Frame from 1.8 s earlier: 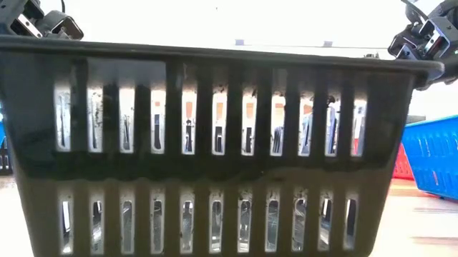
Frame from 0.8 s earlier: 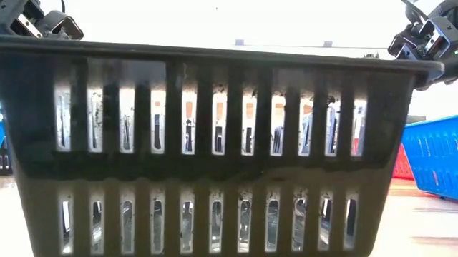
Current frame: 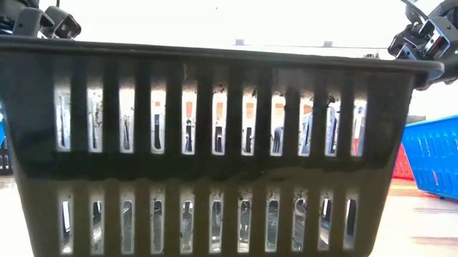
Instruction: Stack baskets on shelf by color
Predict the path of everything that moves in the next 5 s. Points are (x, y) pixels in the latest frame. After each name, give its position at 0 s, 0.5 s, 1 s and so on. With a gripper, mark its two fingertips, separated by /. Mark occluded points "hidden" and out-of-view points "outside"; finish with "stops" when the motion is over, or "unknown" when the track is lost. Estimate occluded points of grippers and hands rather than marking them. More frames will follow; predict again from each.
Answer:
robot's right gripper: (362, 83)/(358, 90) (360, 84)/(357, 91) (356, 69)/(353, 77) (350, 49)/(351, 57) (366, 28)/(366, 36) (355, 5)/(358, 12) (362, 29)/(367, 33) (387, 65)/(391, 67) (386, 86)/(386, 87) (390, 105)/(389, 105) (388, 115)/(385, 112)

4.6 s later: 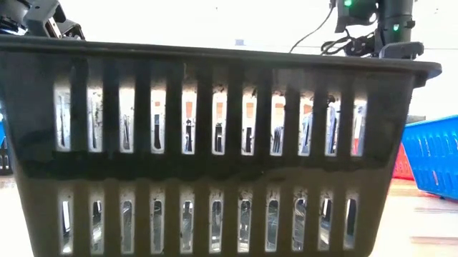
robot's right gripper: (389, 106)/(387, 106) (386, 117)/(383, 113) (387, 132)/(382, 126) (389, 140)/(383, 133) (389, 148)/(382, 141) (385, 149)/(380, 143) (396, 137)/(389, 129) (387, 107)/(383, 104) (380, 97)/(388, 96) (385, 102)/(401, 101) (382, 121)/(398, 119)

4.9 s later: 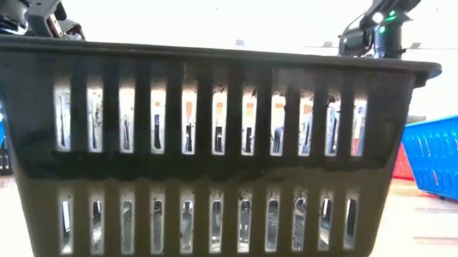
small blue basket: hidden hidden hidden hidden hidden hidden hidden (351, 127) (342, 85) (323, 65) (306, 78)
robot's right gripper: (380, 116)/(397, 114) (383, 139)/(397, 136) (380, 142)/(395, 138) (378, 142)/(394, 138) (380, 140)/(396, 136) (397, 150)/(413, 144) (413, 157)/(418, 155) (397, 131)/(397, 131) (373, 87)/(373, 87) (336, 53)/(336, 53) (315, 74)/(315, 74)

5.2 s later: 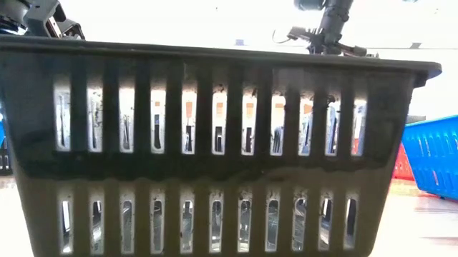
small blue basket: (302, 89) (300, 94) (298, 100) (298, 103) stops
robot's left gripper: (121, 65)/(121, 65) (121, 65)/(121, 65) (121, 65)/(121, 64) (121, 65)/(121, 64) (121, 65)/(121, 64) (121, 65)/(121, 64) (122, 61)/(122, 61) (122, 53)/(121, 50) (120, 16)/(114, 4) outside (85, 16)/(76, 1)
robot's right gripper: (311, 78)/(311, 78) (315, 87)/(315, 87) (315, 89)/(315, 89) (315, 90)/(315, 90) (310, 89)/(310, 89) (309, 88)/(309, 88) (306, 87)/(312, 89) (307, 64)/(313, 66) (295, 34)/(300, 37) (291, 22)/(296, 26) (289, 13)/(294, 18)

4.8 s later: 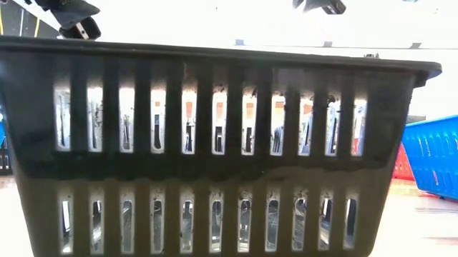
small black basket: (23, 151) (23, 151) (23, 151) (23, 151) (23, 151) (23, 151) (23, 151) (23, 151) (23, 151) (26, 135) (68, 81)
robot's left gripper: (97, 8)/outside (41, 32)/(27, 16) (16, 37)/(4, 23) outside (5, 44)/(4, 43) (15, 59)/(2, 49) (12, 96)/outside (7, 120)/outside outside outside (51, 68)/(51, 68)

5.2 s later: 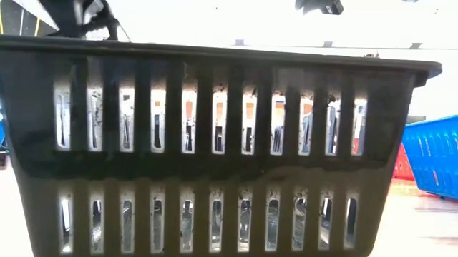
small black basket: (94, 51) (154, 36) (175, 61) hidden hidden hidden hidden hidden hidden hidden hidden
robot's left gripper: (81, 48)/(81, 48) (150, 30)/(150, 30) (171, 50)/(171, 50) (176, 71)/(176, 71) (178, 82)/(178, 82) (180, 82)/(180, 82) (187, 70)/(186, 71) (183, 45)/(183, 45) (178, 10)/(176, 4) (164, 16)/(161, 9) (165, 15)/(163, 8)
robot's right gripper: (294, 16)/(298, 20) (294, 16)/(298, 21) (294, 18)/(298, 23) (294, 18)/(298, 23) (294, 18)/(298, 22) (296, 17)/(301, 22) (307, 17)/(311, 22) (325, 5)/(327, 10) outside (384, 7)/(384, 14) (451, 40)/(441, 47)

